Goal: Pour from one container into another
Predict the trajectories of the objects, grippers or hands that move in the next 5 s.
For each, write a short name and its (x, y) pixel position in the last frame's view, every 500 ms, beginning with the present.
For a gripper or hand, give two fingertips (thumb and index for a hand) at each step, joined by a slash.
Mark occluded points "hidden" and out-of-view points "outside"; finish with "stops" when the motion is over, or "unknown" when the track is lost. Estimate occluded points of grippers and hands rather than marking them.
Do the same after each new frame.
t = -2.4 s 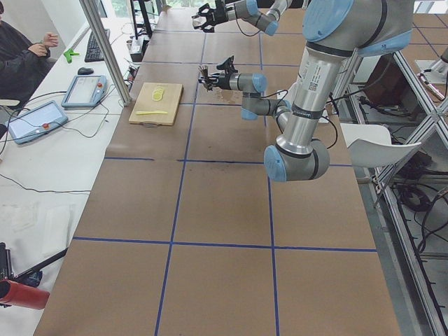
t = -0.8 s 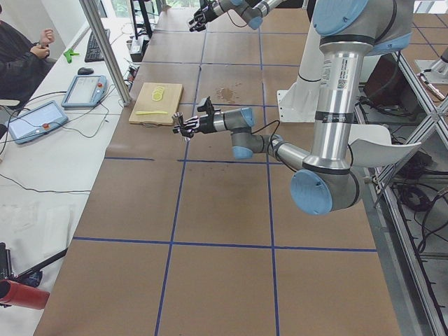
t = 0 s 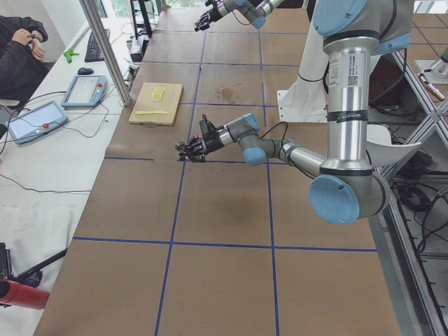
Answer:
steel jigger: (182, 152) (187, 155) (193, 155) (198, 155) (204, 155) (209, 156) (213, 157) (214, 158) stops
small clear glass cup: (197, 26) (202, 29) (206, 30) (209, 31) (210, 31) (211, 32) (211, 32) (211, 32) (211, 32) (213, 33) (215, 34)
hand on the left: (30, 34)/(32, 39) (37, 36)/(41, 40) (41, 37)/(45, 41) (42, 36)/(47, 40) (29, 32)/(35, 33) (16, 28)/(23, 25) (20, 27)/(27, 23) (51, 32)/(58, 31) (81, 36)/(89, 39) (95, 36)/(102, 40) (105, 36)/(113, 39)
hand on the right: (41, 48)/(43, 57) (41, 49)/(40, 59) (45, 50)/(43, 60) (48, 51)/(46, 61) (50, 57)/(50, 66) (53, 62)/(54, 70) (54, 66)/(57, 73) outside outside outside outside
robot's left gripper: (181, 159)/(180, 156) (183, 165)/(182, 162) (191, 163)/(189, 160) (195, 162)/(194, 159) (203, 160)/(201, 157) (206, 160)/(205, 157) (206, 164)/(205, 161) (206, 166)/(204, 160) (208, 166)/(204, 157) (212, 164)/(206, 150) (220, 162)/(215, 148)
robot's right gripper: (196, 31)/(196, 27) (202, 35)/(202, 31) (206, 36)/(207, 32) (208, 36)/(209, 32) (209, 36)/(210, 32) stops

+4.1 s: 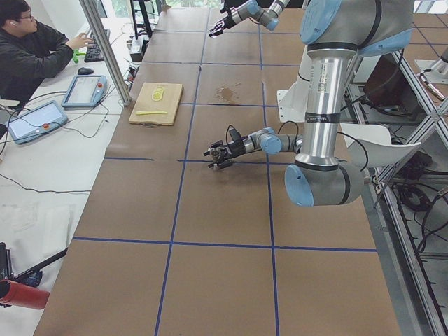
small clear glass cup: (211, 32) (213, 33) (215, 35) (218, 37) (221, 44) (225, 51) (227, 56) stops
hand on the left: (86, 36)/(94, 40) (96, 36)/(104, 40) (106, 36)/(114, 39) (109, 36)/(117, 39) (79, 32)/(91, 35) (50, 28)/(64, 32) (32, 25)/(48, 30) stops
robot's left gripper: (208, 166)/(204, 156) (212, 164)/(207, 150) (221, 161)/(216, 147) (228, 156)/(223, 142) (237, 146)/(232, 133) (242, 135)/(237, 122) (242, 133)/(237, 119) (241, 132)/(236, 118) (241, 130)/(236, 117) stops
robot's right gripper: (210, 37)/(210, 33) (210, 36)/(211, 32) (212, 38)/(213, 34) (217, 42)/(218, 38) (223, 48)/(223, 44) (224, 56)/(224, 52) (224, 59)/(224, 55) (225, 60)/(225, 56) (226, 62)/(226, 55) (229, 63)/(229, 55) (234, 57)/(233, 50)

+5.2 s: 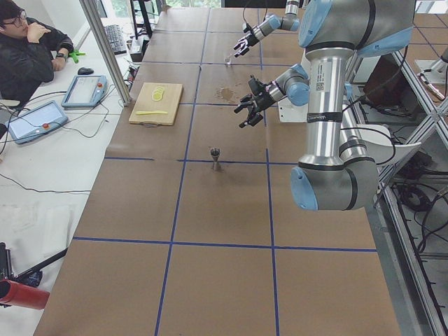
hand on the left: (34, 25)/(50, 31) (33, 25)/(50, 31) (33, 26)/(49, 31) (31, 25)/(47, 31) (28, 24)/(44, 29) stops
robot's left gripper: (240, 127)/(235, 113) (238, 119)/(235, 106) (229, 110)/(230, 99) (211, 108)/(218, 99) (167, 130)/(181, 121) (148, 172)/(165, 157) (166, 205)/(180, 186) (178, 228)/(189, 206) (199, 244)/(207, 220) stops
robot's right gripper: (237, 57)/(236, 50) (246, 53)/(244, 48) (243, 43)/(243, 37) (236, 27)/(235, 21) (231, 18)/(228, 11) (230, 9)/(226, 3) (232, 7)/(229, 2) (230, 7)/(229, 2) (231, 8)/(230, 4) (230, 7)/(230, 3) (230, 4)/(230, 1)

